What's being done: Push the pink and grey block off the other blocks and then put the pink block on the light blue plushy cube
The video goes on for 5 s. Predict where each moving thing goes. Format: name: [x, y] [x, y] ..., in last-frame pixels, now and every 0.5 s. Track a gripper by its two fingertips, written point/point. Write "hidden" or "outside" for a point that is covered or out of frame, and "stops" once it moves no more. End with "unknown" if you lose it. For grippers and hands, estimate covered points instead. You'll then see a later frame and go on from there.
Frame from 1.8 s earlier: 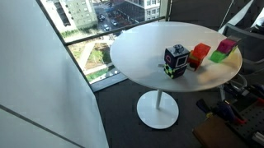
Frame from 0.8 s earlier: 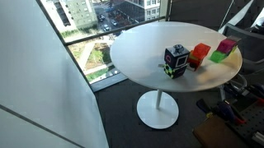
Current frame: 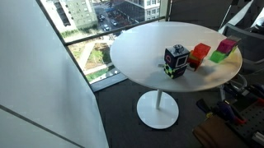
gripper: [249, 1]/[236, 5] [255, 6]/[241, 12] [256, 11]/[241, 16] [255, 14]/[240, 19] [254, 15]/[239, 21] [254, 22]/[239, 27] [251, 28]/[236, 34] [252, 35]/[236, 40] [250, 39]/[235, 44] [246, 43]/[231, 47] [243, 47]/[229, 51]

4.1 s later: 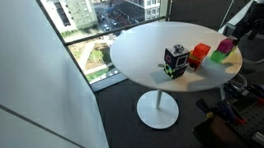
translucent pink block: [226, 46] [226, 46] [226, 46] [226, 46] [226, 46] [226, 46] [225, 46] [224, 46] [222, 45] [208, 46] [199, 48]
translucent grey block: [233, 42] hidden hidden hidden hidden hidden hidden hidden hidden [219, 44] [218, 45]
gripper: [250, 40]/[234, 45] [245, 44]/[231, 48] [242, 47]/[228, 52] [241, 50]/[227, 54] [239, 50]/[225, 54] [237, 49]/[223, 53] [235, 49]/[221, 53] [232, 47]/[219, 52] [228, 46]/[216, 51] [225, 44]/[213, 49] [223, 43]/[211, 47]

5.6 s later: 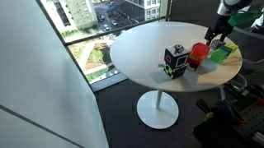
translucent pink block: [198, 49] [198, 49] [198, 49] [198, 49] [198, 49] [198, 49] [198, 49] [198, 49] [198, 49] [198, 49] [198, 43]
gripper: [221, 41]/[208, 45] [216, 42]/[203, 44] [215, 40]/[202, 43] [214, 39]/[202, 42] [214, 40]/[202, 43] [210, 41]/[199, 44] [208, 43]/[197, 47] [206, 44]/[195, 47] [204, 44]/[194, 48] [201, 46]/[195, 48] [201, 41]/[195, 43]

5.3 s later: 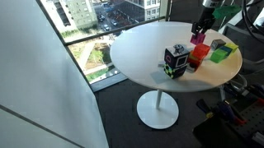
translucent pink block: [198, 39] [198, 32] [197, 25] [194, 22] [194, 22] [195, 21] [191, 23] [186, 25] [183, 28] [183, 31] [185, 35]
gripper: [201, 36]/[194, 38] [201, 29]/[195, 31] [200, 22]/[193, 25] [196, 18]/[190, 21] [197, 18]/[191, 21] [197, 18]/[191, 21] [194, 19]/[188, 23] [188, 22]/[183, 25] [185, 24]/[180, 28] [184, 27]/[180, 32] [187, 30]/[183, 35]

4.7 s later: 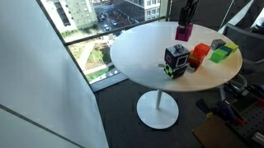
translucent pink block: [184, 32] [185, 36] [183, 38] [182, 40] [182, 41] [181, 42] [181, 42] stops
gripper: [186, 28]/[182, 33] [187, 32]/[183, 37] [185, 34]/[181, 39] [184, 35]/[180, 40] [184, 36]/[180, 42] [183, 36]/[179, 41] [183, 37]/[179, 42] [183, 39]/[180, 44] [185, 36]/[179, 44] [186, 35]/[179, 43] [185, 34]/[178, 42]

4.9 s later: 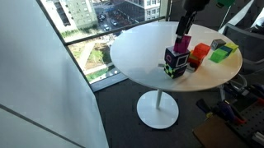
gripper: [185, 34]/[178, 43] [185, 33]/[177, 41] [186, 29]/[178, 37] [195, 25]/[186, 32] [205, 24]/[196, 30] [206, 25]/[196, 31] [205, 24]/[196, 31] [207, 20]/[197, 26] [219, 12]/[207, 19] [227, 5]/[213, 12] outside/[217, 4]

